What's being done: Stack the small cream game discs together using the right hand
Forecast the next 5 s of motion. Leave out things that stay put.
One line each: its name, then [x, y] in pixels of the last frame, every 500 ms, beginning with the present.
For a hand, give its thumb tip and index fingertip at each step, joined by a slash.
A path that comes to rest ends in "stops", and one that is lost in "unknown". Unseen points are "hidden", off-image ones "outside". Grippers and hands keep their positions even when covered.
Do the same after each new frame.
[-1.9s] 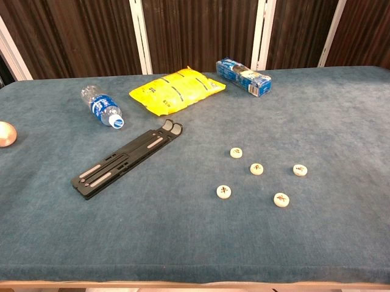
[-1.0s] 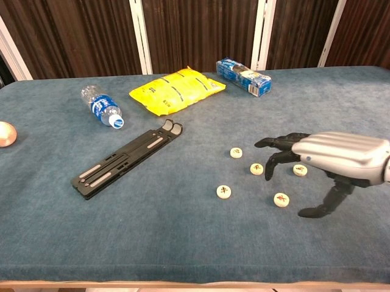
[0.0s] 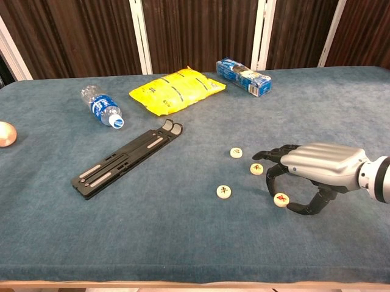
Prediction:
cream game disc: [281, 200] [283, 194] [291, 168] [307, 160] [305, 164] [303, 166] [303, 166] hidden hidden hidden [303, 166]
cream game disc: [224, 192] [224, 192] [224, 192] [224, 192] [224, 192] [224, 192] [224, 192] [224, 192] [224, 192] [225, 187] [244, 164]
right robot hand: [287, 206]/[273, 196] [288, 200]/[275, 191] [295, 174]/[285, 165] [309, 165]/[301, 156] [308, 169]/[299, 160] [305, 171]/[290, 157] [286, 178]/[263, 149] [232, 196]/[211, 170] [229, 201]/[218, 186] [228, 194]/[220, 183] [246, 171]/[239, 159]

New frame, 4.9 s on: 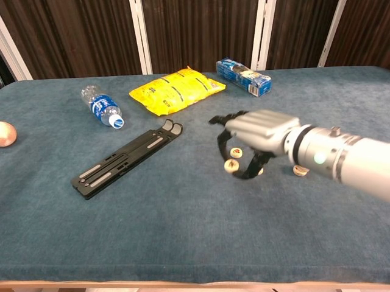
cream game disc: [232, 165] [294, 156] [305, 158] [303, 161] stops
cream game disc: [257, 169] [257, 169] [257, 169] [257, 169] [257, 169] [257, 169] [256, 170] [263, 150] [301, 152] [307, 155] [306, 156]
right robot hand: [233, 173]/[227, 161] [296, 163]/[289, 152] [307, 164]/[298, 153] [304, 165]/[292, 152] [283, 160]/[270, 145] [262, 173]/[252, 162] [258, 176]/[251, 166] [264, 156]/[259, 145] [304, 158]/[297, 147] [309, 162]/[302, 151] [311, 159]/[293, 141]

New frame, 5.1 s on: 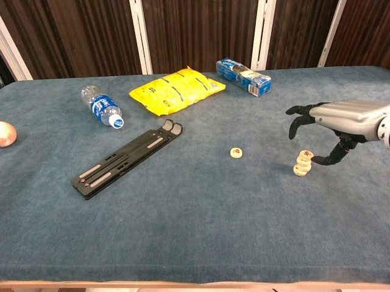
right robot hand: [311, 159]/[291, 139] [330, 160]/[305, 136] [331, 170]/[308, 147] [324, 175]/[303, 154] [321, 178]/[299, 158] [319, 179]/[297, 161] [283, 162]/[263, 134] [255, 161]/[244, 142] [241, 160]/[237, 145] [235, 156]/[232, 146] [233, 160]/[233, 151]

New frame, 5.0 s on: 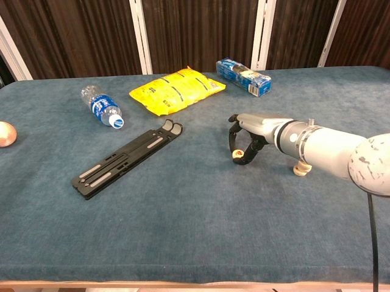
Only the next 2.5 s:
cream game disc: [308, 159] [308, 159] [309, 167] [315, 202] [316, 205] [316, 205]
cream game disc: [238, 155] [243, 152] [273, 142] [311, 150] stops
right robot hand: [233, 160]/[233, 151] [237, 158]/[237, 150] [268, 148]/[266, 139] [311, 152]/[306, 142] [311, 148]/[300, 136] outside

